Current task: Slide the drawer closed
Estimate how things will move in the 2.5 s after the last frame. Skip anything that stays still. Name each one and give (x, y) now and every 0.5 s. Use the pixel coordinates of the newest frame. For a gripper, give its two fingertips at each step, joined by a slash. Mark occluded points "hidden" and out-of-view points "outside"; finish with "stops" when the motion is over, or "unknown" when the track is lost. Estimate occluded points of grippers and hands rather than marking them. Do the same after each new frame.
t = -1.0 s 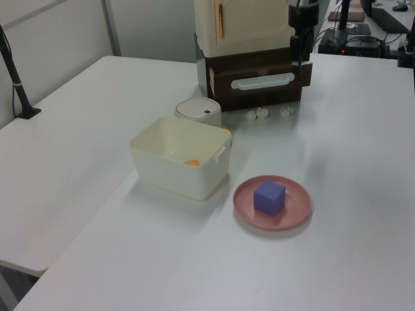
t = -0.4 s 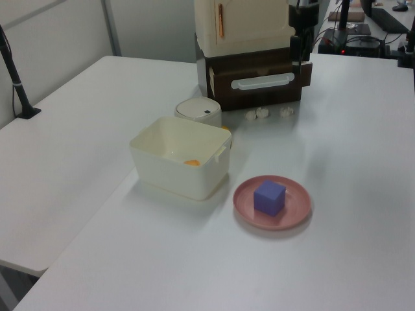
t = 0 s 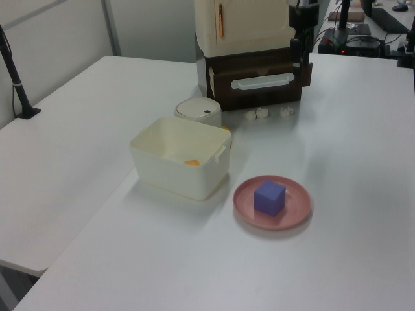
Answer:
dark brown drawer with white handle: (260, 76) (260, 76) (259, 74) (256, 69) stops
black robot gripper: (298, 78)/(300, 71) (295, 88)/(294, 82) (281, 96)/(278, 92) (276, 83)/(272, 79) (279, 75)/(278, 71) (283, 75)/(285, 69)

